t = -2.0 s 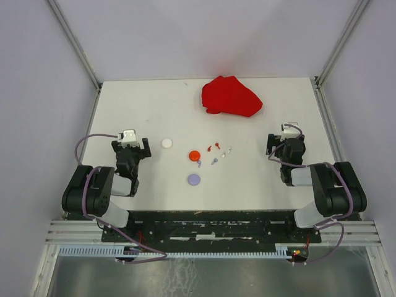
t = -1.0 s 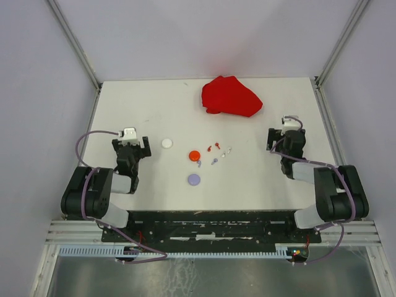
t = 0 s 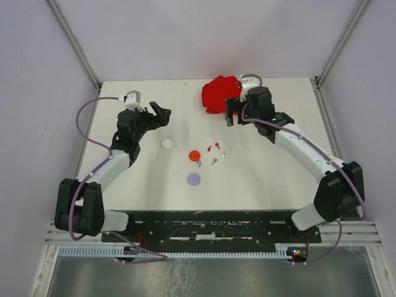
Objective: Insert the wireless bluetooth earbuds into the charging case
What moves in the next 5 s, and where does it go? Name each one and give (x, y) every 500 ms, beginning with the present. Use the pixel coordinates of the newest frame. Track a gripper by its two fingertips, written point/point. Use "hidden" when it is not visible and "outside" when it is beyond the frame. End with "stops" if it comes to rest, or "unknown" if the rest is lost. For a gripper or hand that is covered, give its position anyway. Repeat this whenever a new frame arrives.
robot's left gripper: (154, 114)/(170, 111) (150, 117)/(165, 112) (147, 124)/(163, 117) stops
robot's right gripper: (226, 117)/(245, 112) (195, 149)/(212, 139) (187, 157)/(205, 149) (186, 162)/(204, 156) (185, 165)/(203, 160) (181, 163)/(199, 158) (177, 160)/(194, 154) (175, 158)/(192, 151) (182, 161)/(196, 152) (184, 163)/(195, 154) (184, 164)/(193, 155)

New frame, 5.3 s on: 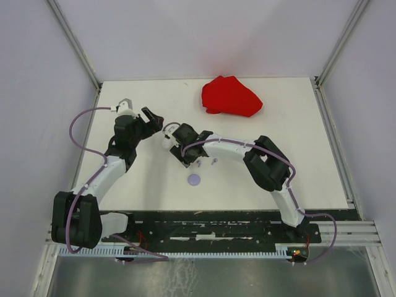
robot's left gripper: (147, 126)/(162, 118) (148, 126)/(162, 119) (147, 126)/(162, 119) (147, 126)/(162, 119) (157, 127)/(170, 121) (166, 125)/(177, 119) (185, 135)/(190, 130) (189, 137)/(193, 133) (193, 140)/(197, 137) stops
robot's right gripper: (185, 163)/(193, 155) (185, 163)/(193, 155) (185, 163)/(193, 154) (184, 162)/(191, 154) (191, 161)/(198, 154) (197, 145)/(204, 138) stops

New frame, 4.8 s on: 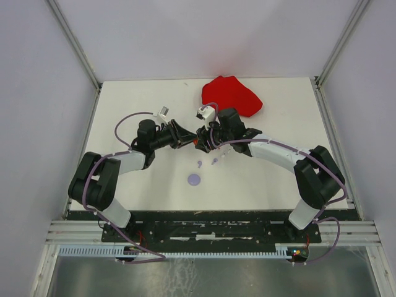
orange charging case: (199, 140) (199, 140) (199, 139) (200, 134) (202, 128) (203, 128) (203, 130) (205, 133) (205, 133) (204, 132) (199, 128)
robot's left gripper: (196, 139)/(198, 137) (196, 139)/(198, 137) (196, 137)/(198, 136) (198, 130)/(199, 128) (199, 127)/(200, 125) (199, 127)/(200, 125) (200, 129)/(200, 127) (202, 133)/(203, 131) (203, 132)/(203, 130) (202, 132)/(203, 130) (201, 126)/(201, 124)
robot's right gripper: (196, 146)/(202, 139) (196, 146)/(202, 139) (196, 141)/(209, 129) (208, 129)/(226, 124) (208, 134)/(226, 129) (207, 136)/(225, 131) (209, 131)/(228, 126) (208, 128)/(227, 123) (208, 130)/(226, 126) (207, 130)/(225, 126) (208, 138)/(226, 133)

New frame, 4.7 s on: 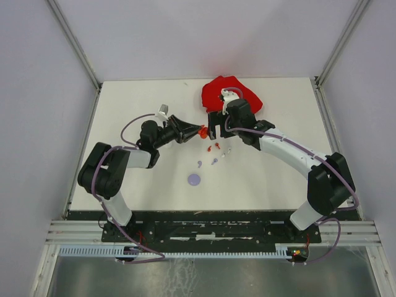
orange charging case: (204, 132) (196, 126) (190, 126) (187, 127) (186, 127) (186, 127) (186, 127) (186, 128) (186, 129) (187, 130) (192, 133)
robot's left gripper: (201, 130)/(202, 128) (198, 124)/(198, 122) (184, 125)/(184, 123) (184, 126)/(184, 124) (184, 126)/(183, 124) (184, 125)/(183, 123) (184, 125)/(183, 123) (183, 125)/(183, 123) (183, 126)/(183, 124) (184, 129)/(183, 127) (190, 133)/(189, 131)
robot's right gripper: (207, 132)/(225, 128) (209, 138)/(227, 133) (208, 148)/(221, 143) (211, 145)/(220, 141) (213, 145)/(222, 141) (213, 146)/(220, 142) (213, 146)/(219, 143) (214, 146)/(218, 144) (215, 145)/(217, 144) (213, 137)/(215, 136) (209, 115)/(211, 114)

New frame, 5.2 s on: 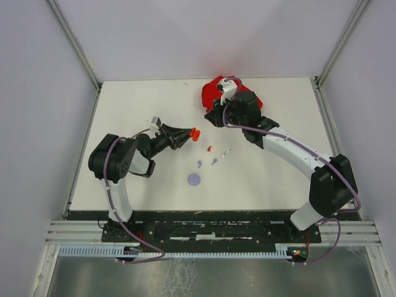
orange charging case: (195, 134) (198, 133) (200, 132) (200, 131) (200, 131) (200, 130) (201, 128) (198, 126) (191, 124) (183, 124) (180, 124)
orange earbud: hidden hidden hidden (200, 126) (200, 126) (200, 126) (200, 125) (197, 123) (190, 121) (182, 121) (179, 121)
robot's left gripper: (193, 133)/(192, 130) (197, 131)/(196, 129) (199, 130)/(198, 128) (199, 129)/(198, 127) (199, 129)/(198, 126) (199, 128)/(198, 125) (200, 126)/(198, 123) (194, 123)/(193, 120) (189, 122)/(187, 119) (181, 122)/(179, 119) (178, 122)/(176, 119)
robot's right gripper: (206, 115)/(208, 114) (202, 124)/(204, 123) (200, 123)/(202, 122) (201, 126)/(202, 124) (201, 127)/(203, 125) (201, 127)/(203, 125) (200, 127)/(206, 122) (216, 115)/(228, 110) (219, 149)/(232, 142) (216, 154)/(227, 146) (213, 153)/(224, 144)

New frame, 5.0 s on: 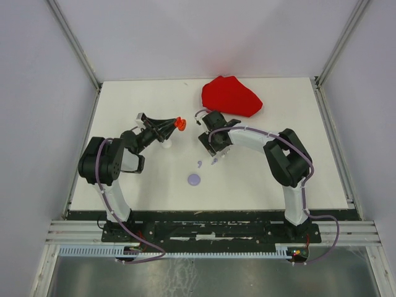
orange charging case: (180, 124) (179, 124) (178, 124) (177, 125) (177, 126) (177, 126) (177, 126) (177, 127) (191, 132) (198, 129) (201, 129)
orange earbud: (179, 121) (177, 121) (176, 121) (175, 122) (175, 122) (175, 123) (175, 123) (175, 124) (189, 129) (197, 126) (200, 126)
orange earbud: hidden hidden (209, 146) (209, 145) (209, 145) (209, 145) (209, 145) (209, 143) (207, 114) (203, 121) (202, 123)
robot's left gripper: (178, 122)/(176, 119) (176, 123)/(174, 120) (175, 123)/(173, 120) (174, 123)/(172, 120) (174, 124)/(172, 121) (174, 124)/(172, 121) (174, 124)/(172, 121) (174, 126)/(173, 123) (188, 132)/(186, 129) (196, 128)/(195, 125) (199, 127)/(198, 124)
robot's right gripper: (212, 153)/(224, 144) (209, 150)/(221, 142) (206, 146)/(217, 138) (204, 144)/(215, 136) (205, 145)/(210, 141) (205, 146)/(209, 143) (206, 145)/(208, 144) (207, 142)/(208, 141) (206, 112)/(208, 111) (202, 122)/(204, 120) (201, 124)/(202, 122)

